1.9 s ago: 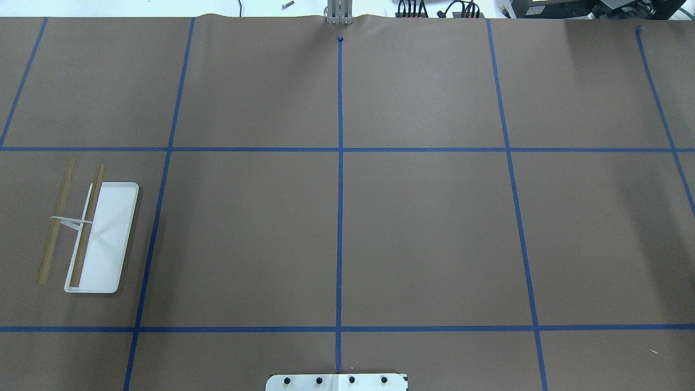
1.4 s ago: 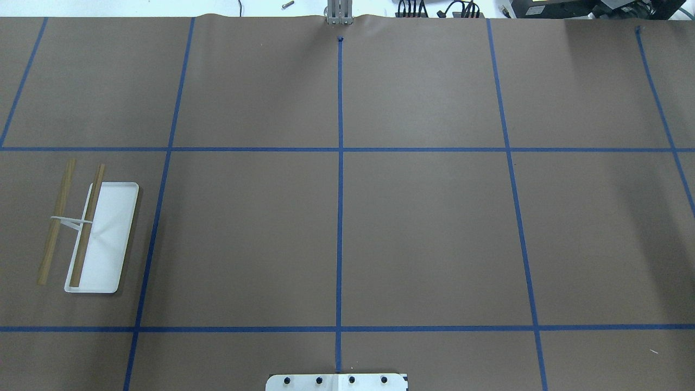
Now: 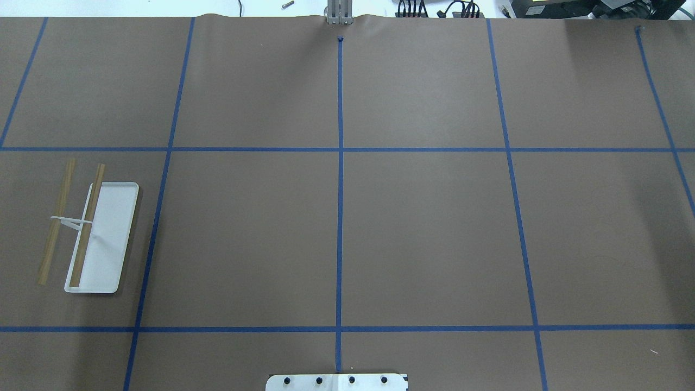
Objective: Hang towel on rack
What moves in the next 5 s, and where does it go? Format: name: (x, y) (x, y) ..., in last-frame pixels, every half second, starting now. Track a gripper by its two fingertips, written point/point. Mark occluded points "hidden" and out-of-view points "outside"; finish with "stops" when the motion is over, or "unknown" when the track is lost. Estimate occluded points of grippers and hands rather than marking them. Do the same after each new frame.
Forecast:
blue and grey towel: hidden hidden hidden hidden hidden hidden hidden (448, 123) (367, 124) (322, 116) (300, 113)
robot's left gripper: outside outside outside outside outside outside outside outside/(3, 64) (7, 85)/(35, 48) (84, 92)/(110, 48) (184, 131)/(211, 91)
robot's right gripper: outside outside outside outside outside outside (642, 118)/(643, 119) (497, 95)/(497, 95) (386, 97)/(387, 98) (332, 77)/(332, 78) (303, 69)/(303, 70)

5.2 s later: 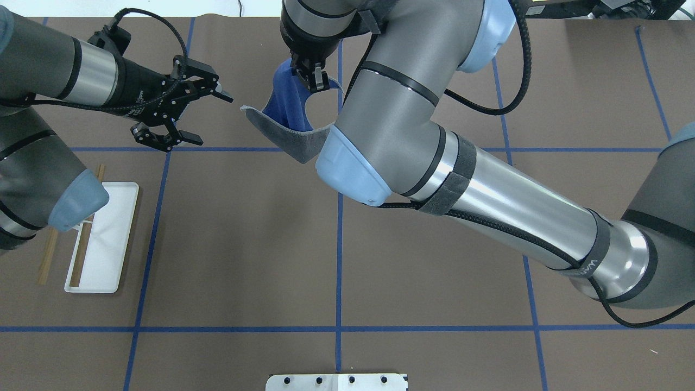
blue and grey towel: (293, 113) (286, 113) (282, 115) (282, 117) (285, 118) (288, 122) (282, 137) (222, 177) (196, 149) (118, 191) (97, 196)
robot's left gripper: (200, 139)/(228, 101) (218, 144)/(246, 104) (226, 142)/(250, 107) (229, 140)/(250, 108) (243, 126)/(243, 125) (241, 128)/(241, 127) (237, 128)/(237, 128) (213, 123)/(214, 122) (159, 106)/(159, 106) (49, 143)/(50, 143) outside
robot's right gripper: (299, 71)/(299, 72) (294, 74)/(294, 75) (290, 75)/(291, 76) (288, 78)/(288, 79) (289, 78)/(289, 79) (298, 83)/(298, 84) (325, 75)/(330, 87) (345, 40)/(367, 90) (384, 42)/(410, 92) (435, 59)/(466, 101) (449, 64)/(483, 103)

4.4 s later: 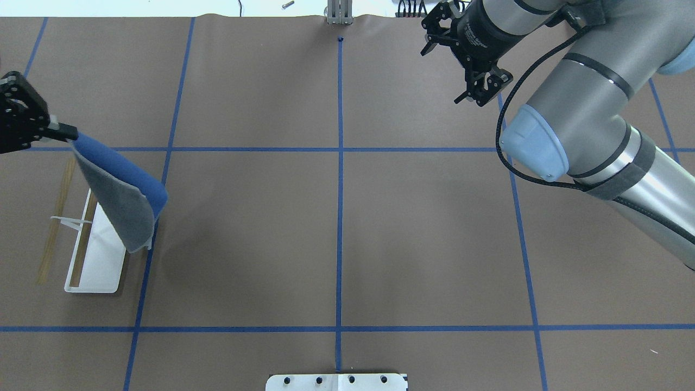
blue and grey towel: (123, 190) (102, 195) (82, 200) (70, 203) (83, 205) (92, 205) stops
robot's left gripper: (74, 137)/(75, 136) outside outside outside outside outside outside outside outside outside outside
robot's right gripper: (425, 55)/(456, 98) (448, 65)/(481, 104) (455, 58)/(489, 97) (462, 57)/(497, 95) (477, 62)/(514, 97) (540, 75)/(585, 94) (646, 99)/(693, 104) outside outside stops

